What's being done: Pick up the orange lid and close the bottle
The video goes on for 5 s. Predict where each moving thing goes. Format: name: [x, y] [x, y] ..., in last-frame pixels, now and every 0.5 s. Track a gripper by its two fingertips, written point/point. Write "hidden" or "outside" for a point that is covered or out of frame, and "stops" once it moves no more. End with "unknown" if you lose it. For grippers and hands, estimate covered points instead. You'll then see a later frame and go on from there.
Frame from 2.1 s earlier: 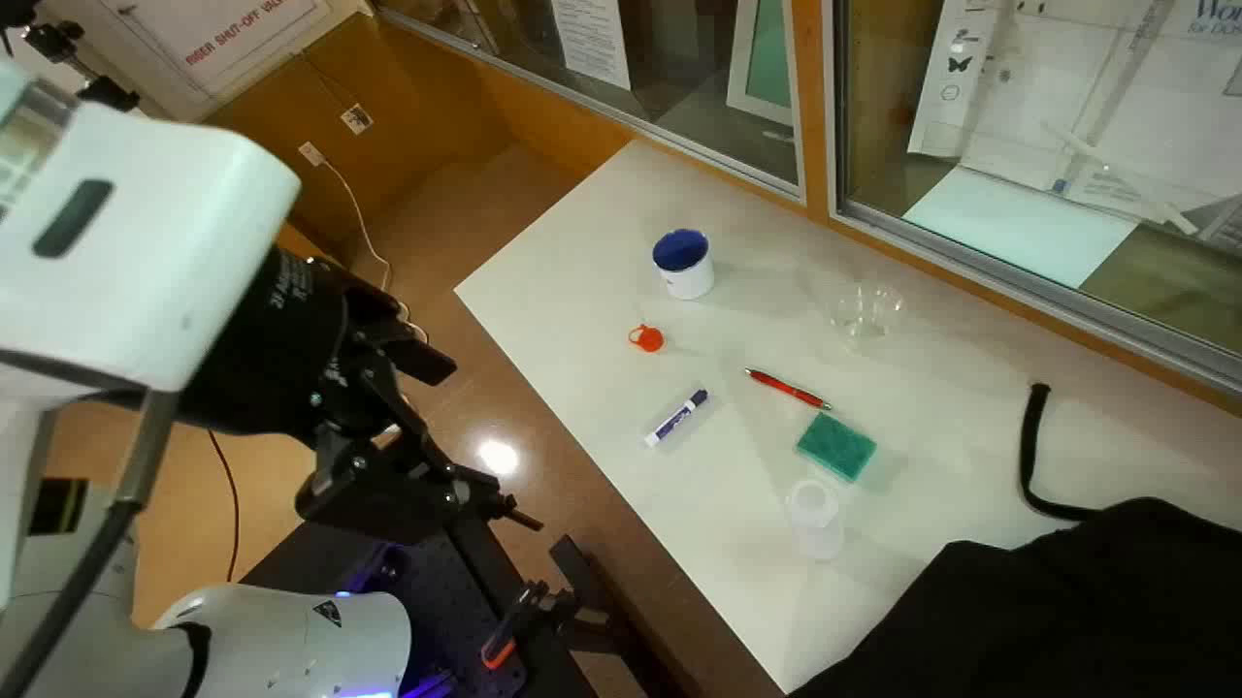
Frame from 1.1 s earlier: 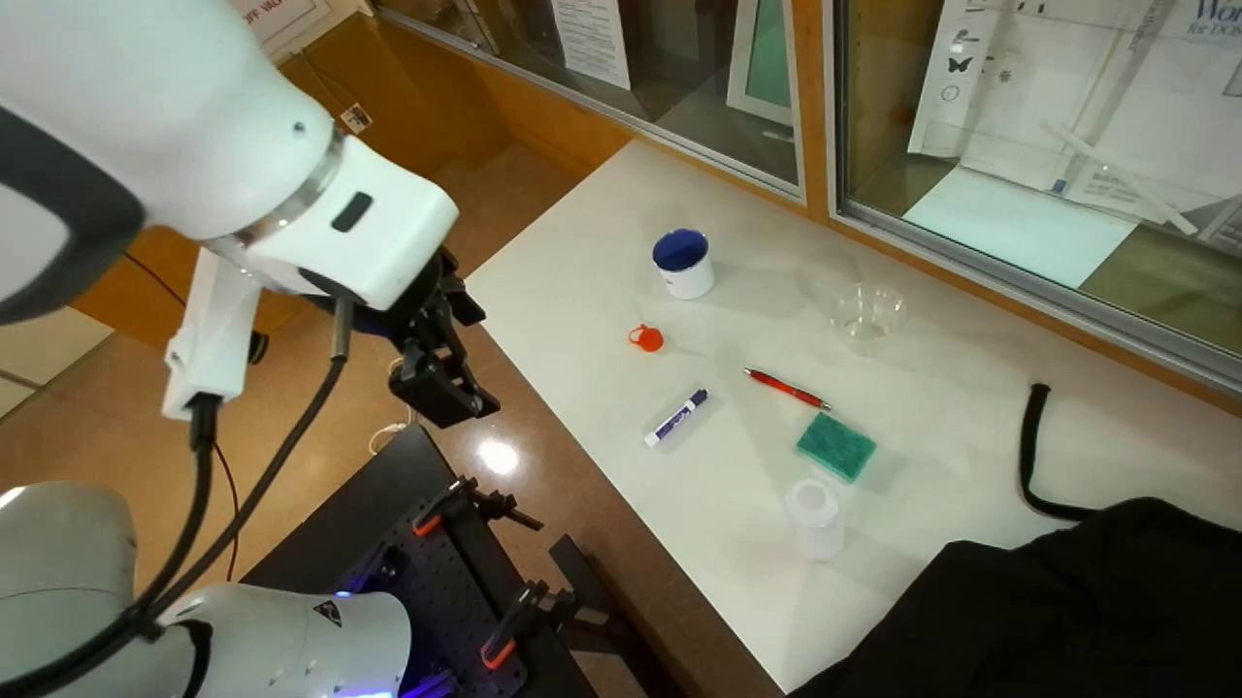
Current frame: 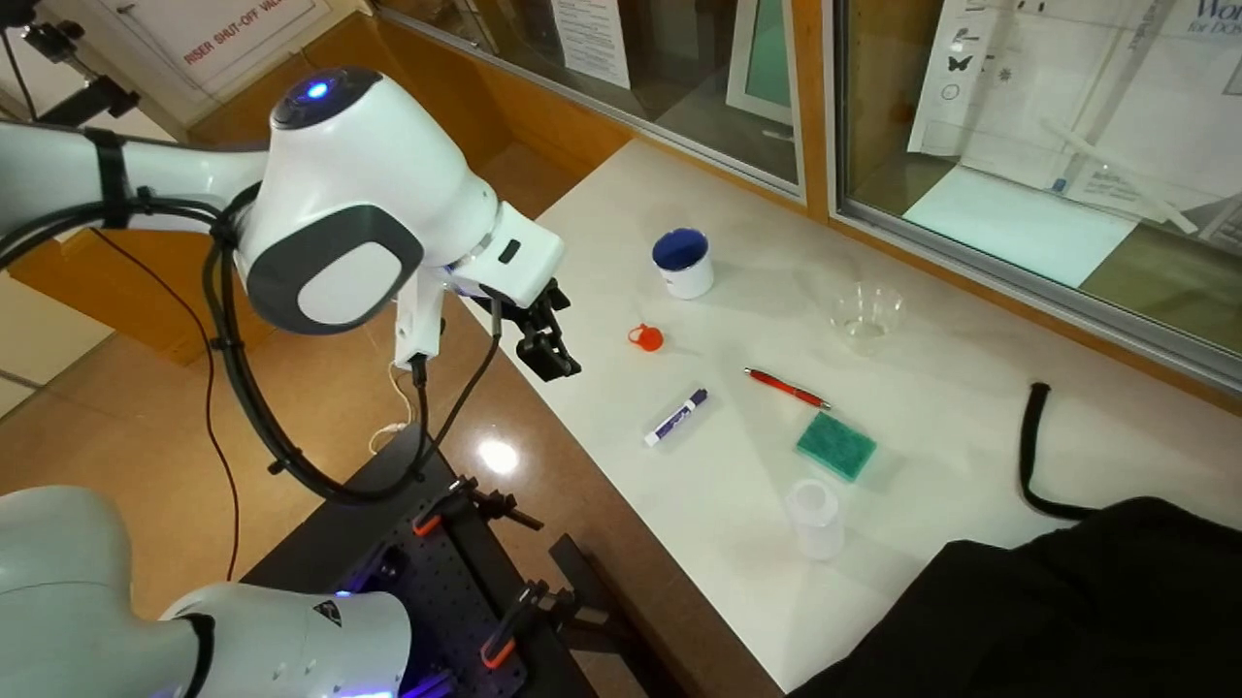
orange lid: [646, 337] [646, 337] [646, 337] [646, 337] [646, 337] [646, 337] [646, 337] [660, 343] [683, 354] [707, 364] [743, 419]
gripper: [576, 368]/[565, 308] [585, 375]/[586, 315] [604, 368]/[610, 316] [631, 360]/[635, 313] [638, 355]/[639, 310] [639, 350]/[639, 308] [649, 342]/[648, 320] [652, 333]/[652, 328] [663, 336]/[663, 331] [705, 361]/[706, 354] [742, 418]/[744, 410]

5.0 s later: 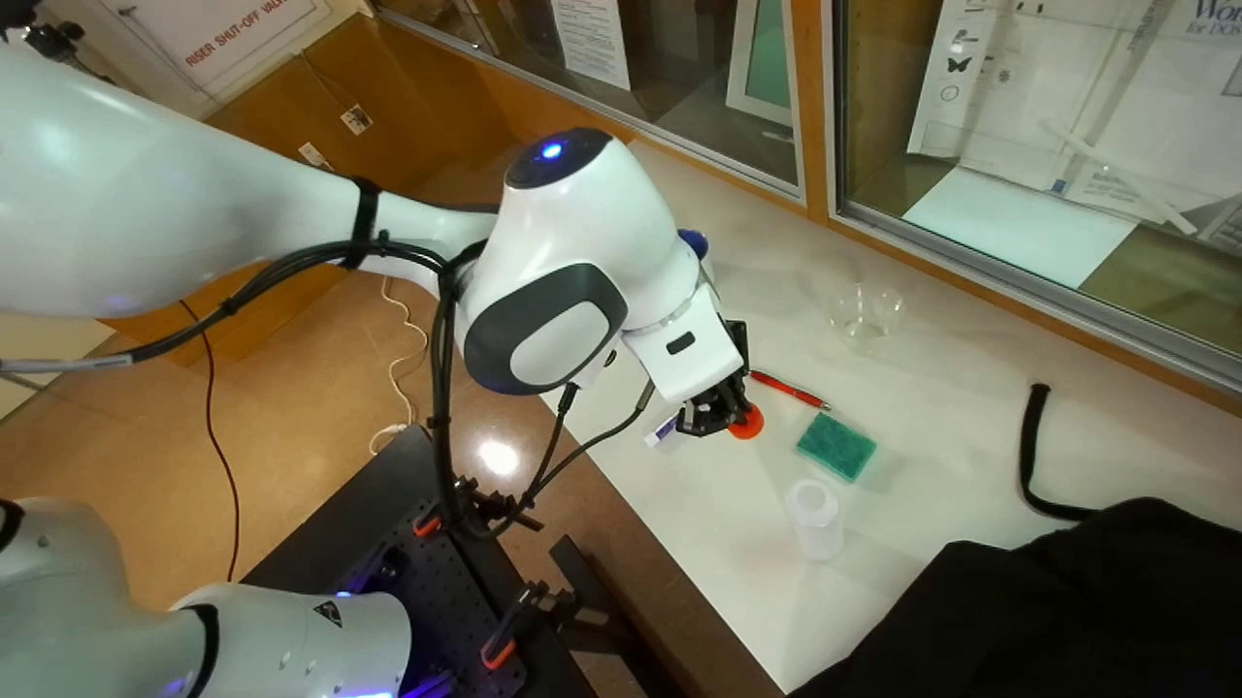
gripper: [742, 418]/[744, 410] [755, 427]/[757, 419] [790, 497]/[794, 488] [799, 503]/[805, 494] [800, 504]/[805, 496] [815, 500]/[820, 491] stops

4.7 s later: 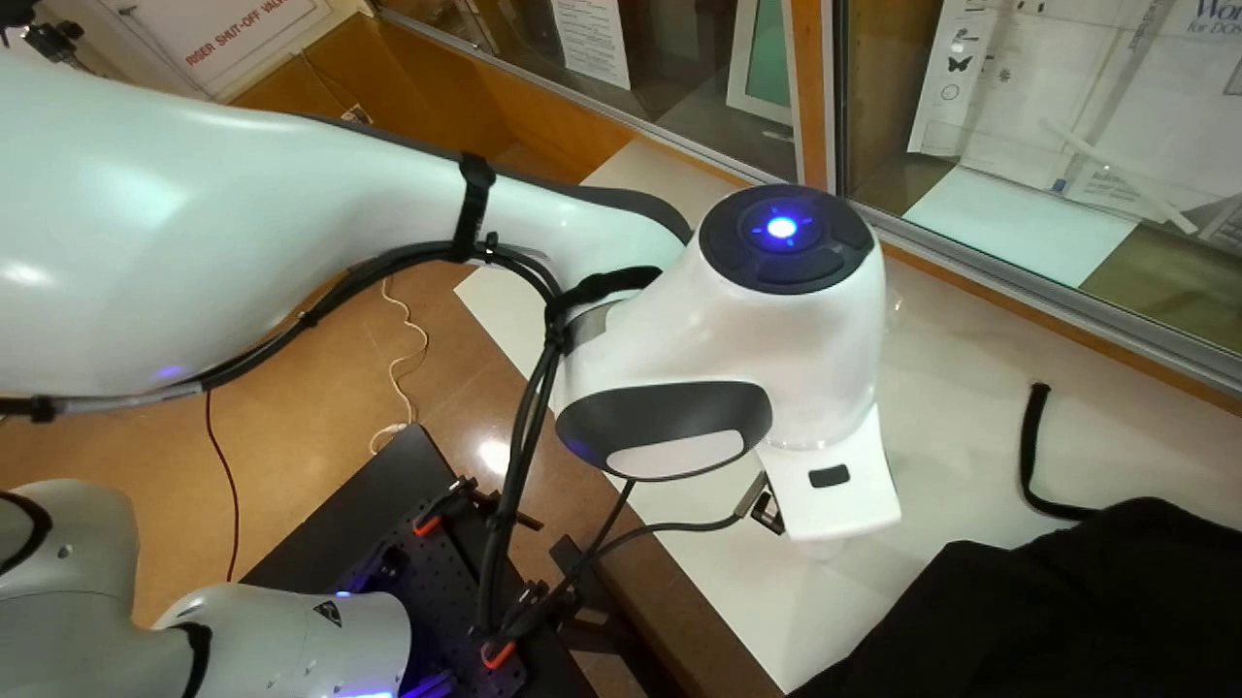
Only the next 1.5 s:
gripper: [810, 499]/[815, 491] [803, 510]/[819, 482] [800, 524]/[840, 451] [772, 479]/[807, 392]

